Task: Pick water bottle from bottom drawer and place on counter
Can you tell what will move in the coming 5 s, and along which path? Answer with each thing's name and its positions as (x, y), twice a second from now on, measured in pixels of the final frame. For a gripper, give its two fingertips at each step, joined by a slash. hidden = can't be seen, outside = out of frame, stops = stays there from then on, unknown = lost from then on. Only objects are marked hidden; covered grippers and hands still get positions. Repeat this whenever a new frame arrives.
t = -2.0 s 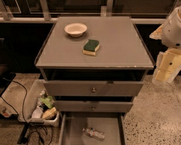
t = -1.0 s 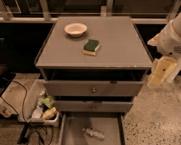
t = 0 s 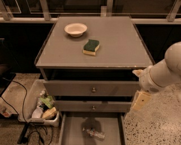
robot gripper: (133, 72)/(134, 110) (131, 74)/(132, 112) (130, 80)/(130, 117) (127, 89)/(126, 125) (124, 98)/(121, 133) (122, 104)/(117, 138) (121, 105)/(116, 136) (119, 109)/(114, 138) (117, 111)/(113, 139) (114, 116)/(110, 143) (112, 120)/(108, 144)

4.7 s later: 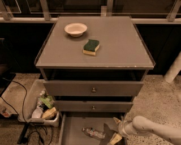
robot gripper: (114, 118)/(109, 144) (111, 121)/(107, 144) (109, 123)/(104, 144) (107, 124)/(102, 144) (106, 124)/(100, 144) (104, 125)/(97, 144) (102, 127)/(95, 144) (99, 129)/(94, 143) (98, 131)/(95, 142) (99, 131)/(95, 141) (100, 132)/(96, 141)

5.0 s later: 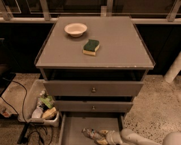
clear plastic water bottle: (94, 135) (98, 135) (101, 135) (107, 128) (114, 121) (115, 121) (118, 116) (122, 107) (126, 97) (129, 91) (130, 86)
robot gripper: (100, 132)/(96, 141) (103, 131)/(100, 142) (107, 131)/(104, 142) (113, 124)/(111, 136) (119, 117)/(118, 129) (120, 117)/(118, 129) (123, 111)/(122, 124) (127, 102)/(127, 116) (132, 91)/(133, 106) (135, 84)/(137, 101) (136, 79)/(137, 95)

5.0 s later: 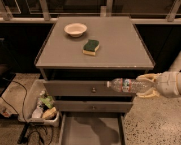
clear plastic water bottle: (130, 86) (132, 75) (133, 62) (133, 50) (133, 40) (132, 33) (126, 36) (119, 42) (117, 45) (118, 48) (118, 48)
robot gripper: (136, 79)/(137, 95) (138, 67)/(139, 84) (140, 55)/(139, 71) (140, 44)/(138, 60) (140, 35)/(137, 49) (140, 29)/(135, 43) (134, 33)/(130, 46) (127, 37)/(124, 50) (125, 41)/(122, 53) (125, 43)/(123, 55) (126, 43)/(123, 55)

